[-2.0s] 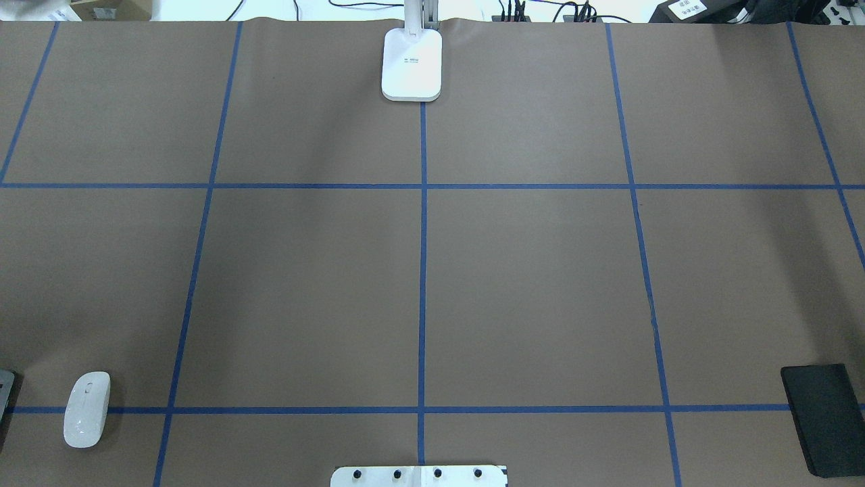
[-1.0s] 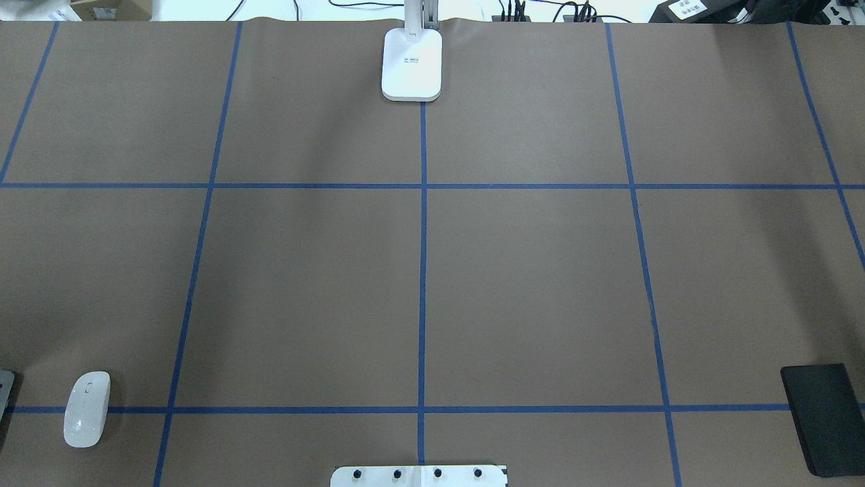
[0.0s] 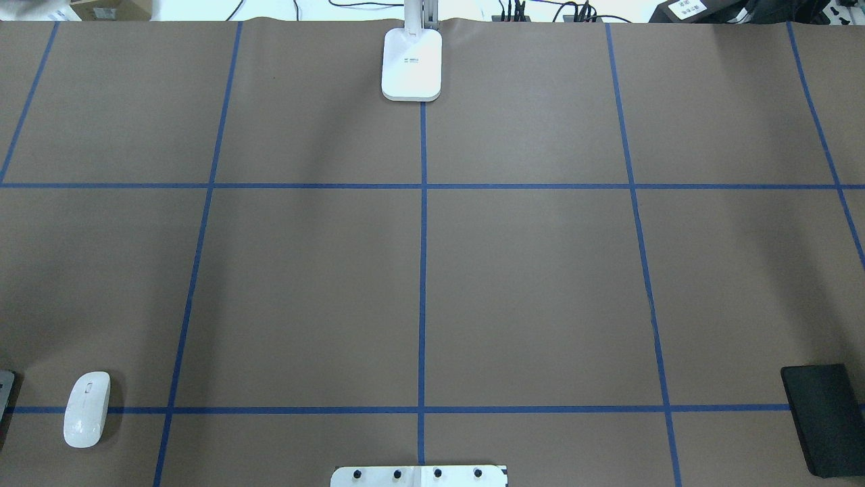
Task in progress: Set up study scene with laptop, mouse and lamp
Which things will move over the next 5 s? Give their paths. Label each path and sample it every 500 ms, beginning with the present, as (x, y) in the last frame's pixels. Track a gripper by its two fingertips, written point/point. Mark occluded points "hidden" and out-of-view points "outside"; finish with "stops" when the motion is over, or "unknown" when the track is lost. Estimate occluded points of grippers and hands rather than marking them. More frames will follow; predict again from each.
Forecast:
gray open laptop: (4, 390) (4, 390) (4, 390) (4, 390) (4, 390) (4, 390) (5, 388) (9, 383) (17, 371) (25, 346) (36, 296)

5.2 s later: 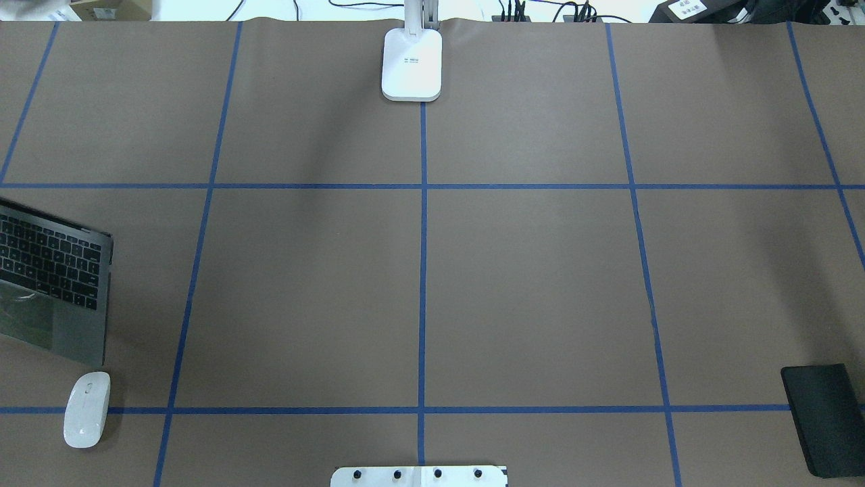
gray open laptop: (41, 277) (68, 214) (130, 192) (195, 175) (242, 189) (276, 187) (313, 173) (352, 169) (377, 161) (389, 154) (385, 140)
robot's left gripper: outside outside (20, 85)/(22, 81) (115, 73)/(118, 69) (190, 101)/(192, 98) (234, 97)/(236, 94) (286, 83)/(288, 80) (334, 90)/(335, 87) (363, 91)/(363, 87) (373, 87)/(373, 84) (367, 75)/(368, 71)

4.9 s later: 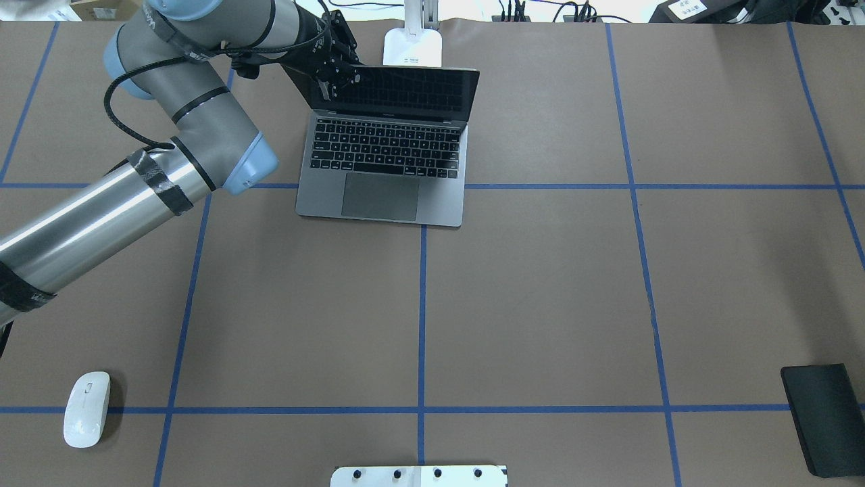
robot's left gripper: (368, 77)/(368, 74) (369, 73)/(369, 70) (364, 88)/(366, 60) (334, 107)/(340, 54) (294, 130)/(305, 71) (220, 143)/(239, 85) (119, 142)/(146, 93) (11, 158)/(48, 126) outside outside outside

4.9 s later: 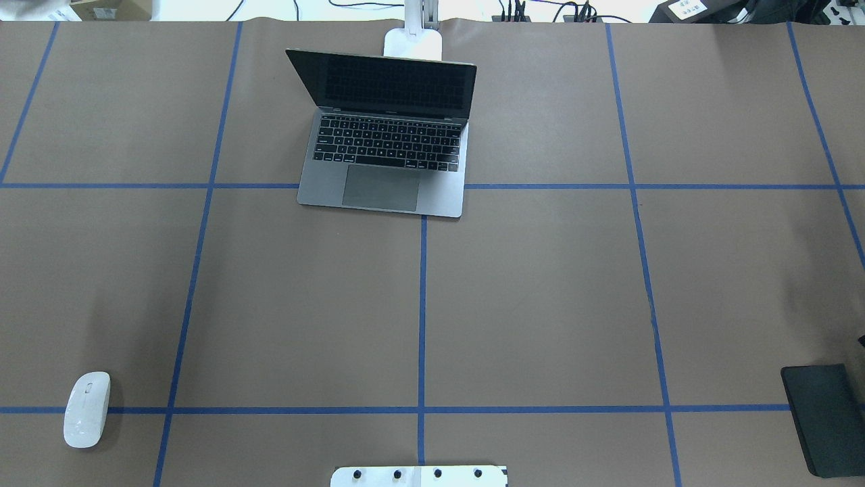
black mouse pad: (827, 421) (827, 421) (827, 421) (827, 421) (825, 423) (820, 429) (814, 420) (805, 367) (783, 278) (727, 208) (672, 164)
robot's right gripper: outside (863, 379)/outside (856, 392)/outside (845, 407)/outside (838, 413)/outside (841, 418)/(861, 416) (848, 413)/(849, 413) (851, 357)/(851, 357) (822, 261)/(822, 261) (760, 183)/(761, 183) (697, 142)/(698, 142)

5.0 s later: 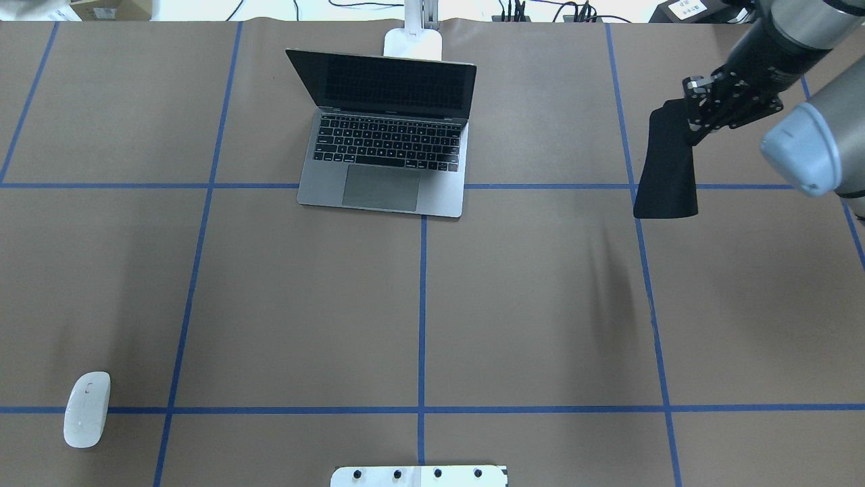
black mouse pad: (669, 162) (619, 152) (576, 148) (560, 151) (545, 182) stops
robot's left gripper: outside outside outside outside outside outside outside outside outside/(18, 245) (28, 301)/(80, 288) (59, 353)/(114, 344)
robot's right gripper: (693, 141)/(694, 141) (640, 127)/(641, 127) (597, 122)/(597, 122) (584, 118)/(584, 118) (574, 115)/(595, 118) (558, 111)/(616, 117) (585, 134)/(644, 136) (673, 171)/(731, 164) (779, 191)/(838, 175) (853, 206)/outside outside

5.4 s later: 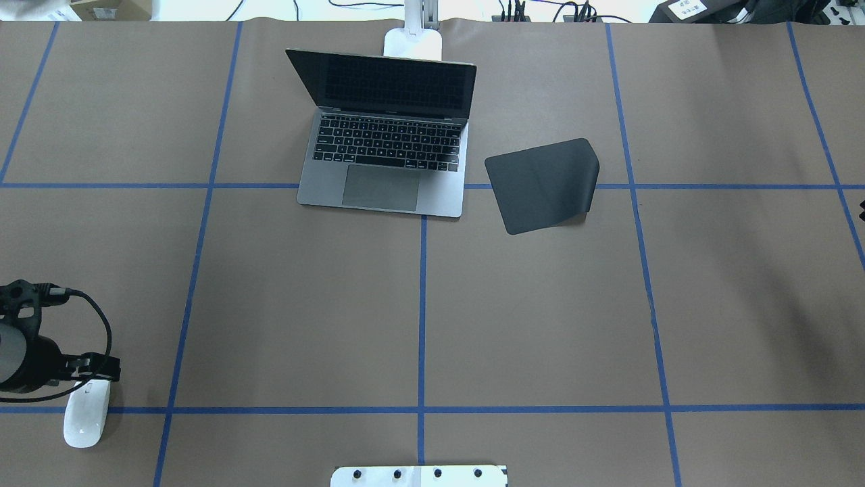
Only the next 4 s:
white computer mouse: (86, 410) (86, 410) (86, 410) (86, 410) (85, 410) (86, 410) (96, 407) (150, 391) (212, 359)
robot's left gripper: (62, 379)/(118, 376) (61, 400)/(117, 401) (62, 405)/(116, 406) (67, 406)/(112, 407) (69, 407)/(107, 408) (71, 407)/(108, 408) (82, 404)/(118, 406) (137, 387)/(171, 389) (198, 356)/(231, 356)

